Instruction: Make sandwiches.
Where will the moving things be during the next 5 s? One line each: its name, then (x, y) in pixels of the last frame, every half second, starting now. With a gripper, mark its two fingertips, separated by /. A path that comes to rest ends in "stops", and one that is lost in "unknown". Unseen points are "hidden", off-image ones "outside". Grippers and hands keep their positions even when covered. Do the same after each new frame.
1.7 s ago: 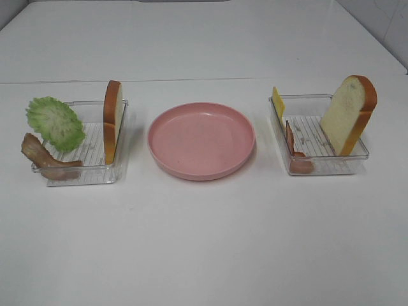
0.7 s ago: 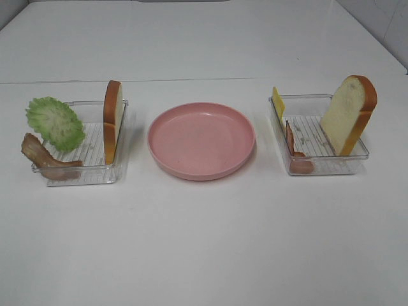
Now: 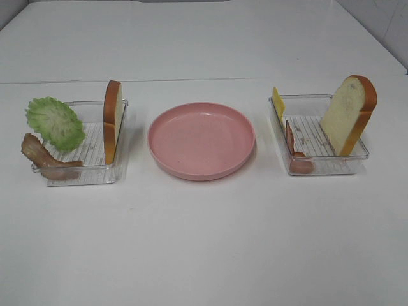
white bread slice: (113, 122) (113, 122) (113, 122) (113, 122) (113, 122) (111, 122) (108, 124) (102, 116) (119, 86) (169, 93) (201, 116)
left gripper: outside outside outside outside outside (75, 102)/(116, 105) (86, 108)/(113, 111) (87, 101)/(107, 106) (97, 71)/(119, 74) (142, 83)/(164, 82) (174, 108)/(195, 104)

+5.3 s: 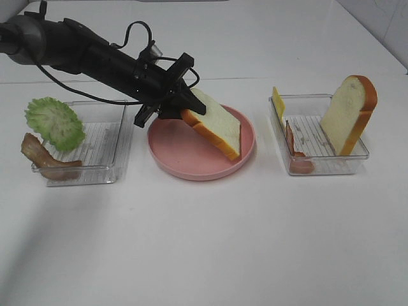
white bread slice: (212, 124) (209, 129) (206, 135) (203, 141) stops
left gripper: (184, 117)/(205, 113) (177, 124)/(205, 117) (170, 132)/(206, 121) (132, 95)/(173, 89) (72, 73)/(120, 72) (28, 75)/(77, 72) (20, 100)/(65, 99) (35, 118)/(62, 119) (43, 120)/(57, 123) (46, 117)/(57, 123) (41, 111)/(58, 115)

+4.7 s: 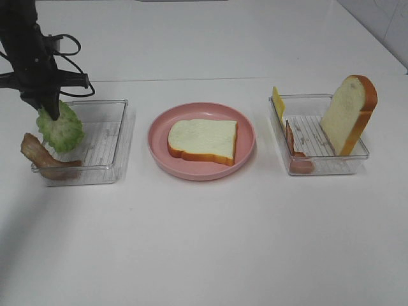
green lettuce leaf: (60, 126) (58, 124) (58, 124) (61, 118) (71, 89) (113, 61) (174, 77) (224, 113) (211, 129) (205, 137) (204, 138)
left gripper: (45, 115)/(55, 120) (37, 108)/(61, 111) (40, 106)/(58, 108) (50, 99)/(56, 101) (64, 70)/(70, 72) (106, 44)/(112, 45) (167, 59)/(173, 59) (217, 97)/(224, 94) (199, 112)/(207, 111) (171, 117)/(205, 112) (130, 81)/(175, 84)

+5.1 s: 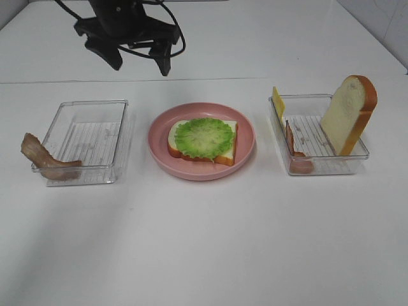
brown bacon strip: (48, 160) (48, 160) (48, 160) (48, 160) (48, 160) (49, 160) (51, 157) (81, 127) (148, 85) (192, 104) (219, 121)
left gripper: (118, 69)/(165, 75) (63, 34)/(119, 37) (17, 93)/(59, 93) (2, 140)/(44, 140) (11, 156)/(54, 155) (30, 158)/(48, 158) (36, 151)/(42, 153) (64, 118)/(71, 119) (138, 79)/(144, 75) (188, 99)/(194, 95) (217, 117)/(223, 113)

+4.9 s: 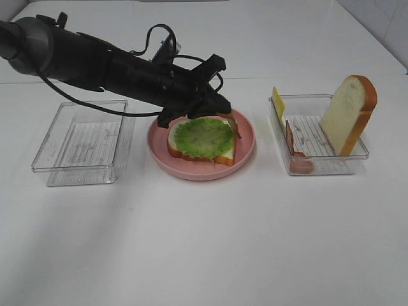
brown bacon strip: (223, 119) (209, 129) (204, 135) stops
left gripper: (224, 113)/(230, 109) (197, 127)/(203, 122) (157, 101)/(192, 88) (51, 63)/(111, 58) outside outside outside outside outside outside outside
right gripper: outside outside outside outside outside outside outside outside outside (372, 99)/(407, 105) (320, 106)/(358, 109)

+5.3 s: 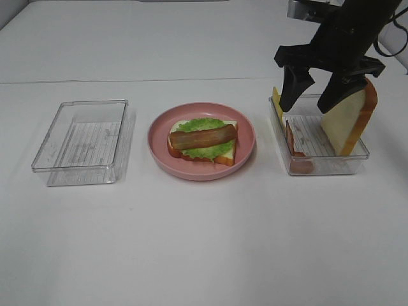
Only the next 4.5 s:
pinkish bacon strip: (296, 150) (296, 150) (297, 149) (282, 141) (234, 120) (186, 100) (171, 107) (189, 117) (200, 128) (201, 131)
right gripper: (284, 111)/(322, 112) (278, 135)/(306, 135) (285, 135)/(299, 135) (276, 127)/(281, 126) (232, 105)/(237, 106) (188, 83)/(193, 86) (177, 92)/(182, 95) (200, 107)/(205, 109) (207, 112)/(223, 119) (210, 99)/(244, 109)

